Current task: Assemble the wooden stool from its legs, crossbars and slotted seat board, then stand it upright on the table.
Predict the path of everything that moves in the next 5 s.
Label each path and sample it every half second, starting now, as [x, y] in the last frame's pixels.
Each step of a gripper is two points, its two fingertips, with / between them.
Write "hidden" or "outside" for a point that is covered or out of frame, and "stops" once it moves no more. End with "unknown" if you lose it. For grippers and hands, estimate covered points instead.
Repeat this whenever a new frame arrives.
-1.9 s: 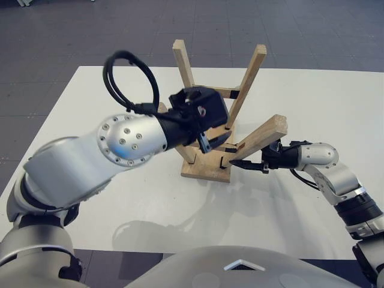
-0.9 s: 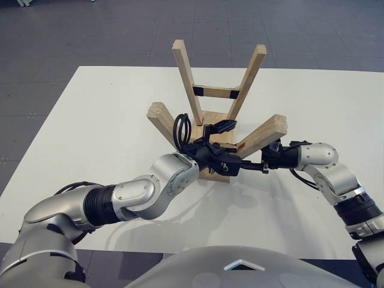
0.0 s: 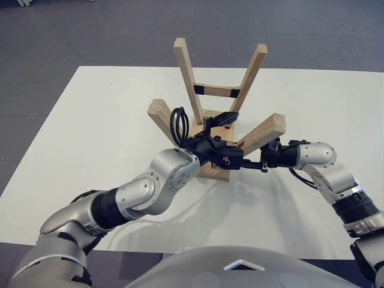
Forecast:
wooden stool: [214, 121] [214, 119] [212, 118] [211, 118] [211, 118] [209, 116] [207, 113] [205, 112] [202, 112] [201, 111] [199, 111]
left gripper: [239, 113]/[241, 144] [238, 109]/[239, 140] [238, 110]/[239, 141] [233, 115]/[235, 146] [230, 117]/[232, 149] [223, 83]/[227, 134] [216, 73]/[231, 112] [220, 100]/[227, 143] [226, 117]/[228, 156] outside [27, 0]/[65, 0]
right gripper: [227, 160]/[233, 148] [226, 158]/[232, 146] [226, 157]/[232, 145] [227, 158]/[232, 145] [227, 157]/[232, 144] [226, 155]/[231, 143] [225, 151]/[230, 139] [223, 150]/[227, 138] [221, 150]/[224, 138] stops

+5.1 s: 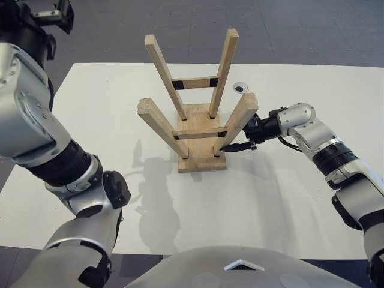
wooden stool: [199, 110] [194, 115] [193, 118] [197, 118] [209, 121] [212, 122] [212, 123] [217, 125] [240, 139] [293, 168] [295, 168]
left gripper: [27, 0]/[65, 0] [96, 114]/[133, 113] [103, 158]/[143, 157] [131, 136]/[162, 142] [155, 136]/[180, 146] [143, 140]/[172, 145] [123, 143]/[158, 143] [120, 141]/[157, 142] [153, 135]/[186, 142] [167, 139]/[200, 145] [168, 137]/[202, 142]
right gripper: [219, 149]/[222, 137] [215, 156]/[219, 143] [213, 158]/[218, 145] [216, 158]/[222, 145] [230, 177]/[231, 161] [252, 167]/[262, 156] [274, 151]/[296, 145] [279, 147]/[305, 143] [243, 164]/[255, 147] [250, 144]/[261, 129] [274, 165]/[275, 144]

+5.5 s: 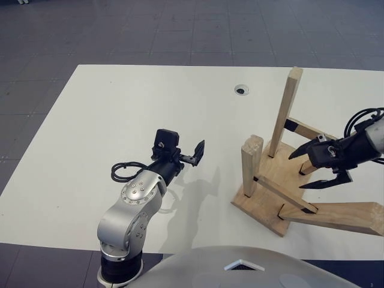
wooden stool: [297, 168] [300, 168] [282, 150] [257, 120] [235, 102] stops
left gripper: [170, 134]/[204, 140] [172, 134]/[206, 140] [174, 130]/[207, 135] [176, 129]/[209, 135] [181, 128]/[212, 134] [180, 131]/[211, 137] [181, 133]/[211, 140] [184, 133]/[214, 141] [196, 141]/[224, 152] [204, 145]/[225, 156] [206, 144]/[218, 150]
right gripper: [299, 187]/[288, 159] [323, 191]/[296, 176] [282, 186]/[270, 167] [268, 154]/[257, 131] [246, 112]/[242, 81] outside outside outside outside outside outside

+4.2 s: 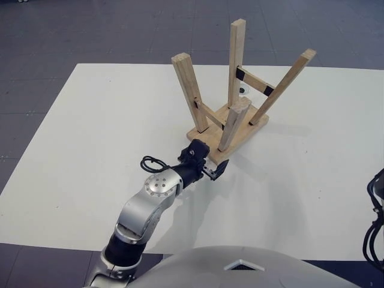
wooden stool: [236, 103] [236, 103] [236, 103] [236, 103] [236, 101] [235, 109] [235, 122] [235, 127] [233, 128] [227, 131] [218, 135]
left gripper: [203, 146]/[229, 160] [205, 145]/[222, 154] [207, 143]/[215, 148] [218, 141]/[226, 150] [223, 132]/[234, 142] [215, 137]/[224, 146] [202, 151]/[210, 161] [200, 155]/[208, 165] [202, 149]/[207, 159] [204, 143]/[207, 151] [198, 138]/[203, 144]
right gripper: outside outside [334, 74]/[352, 72] [330, 78]/[349, 76] [321, 81]/[340, 77] [297, 121]/[307, 108] [268, 171]/[268, 149] [257, 168]/[258, 154] [257, 162]/[257, 153] [252, 155]/[254, 146] [248, 148]/[251, 141]

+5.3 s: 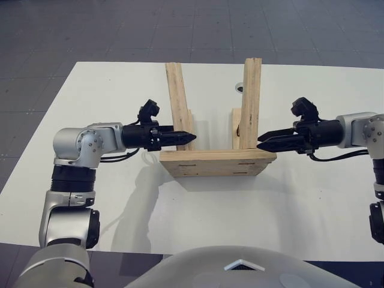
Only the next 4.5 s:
wooden stool: [217, 134] [217, 134] [217, 134] [217, 133] [220, 125] [227, 123] [234, 118] [239, 97] [252, 93] [255, 92]
left gripper: [190, 130]/[197, 137] [163, 118]/[168, 125] [161, 155]/[169, 176] [177, 154]/[184, 171] [181, 148]/[188, 160] [178, 135]/[184, 140] [175, 118]/[180, 115] [176, 95]/[176, 83] [171, 83]/[171, 65] [162, 75]/[160, 58]
right gripper: [256, 146]/[257, 139] [275, 145]/[277, 130] [277, 174]/[278, 149] [255, 176]/[260, 154] [254, 162]/[259, 150] [266, 140]/[268, 135] [277, 112]/[277, 115] [276, 75]/[278, 88] [289, 62]/[291, 78] [308, 57]/[308, 73]

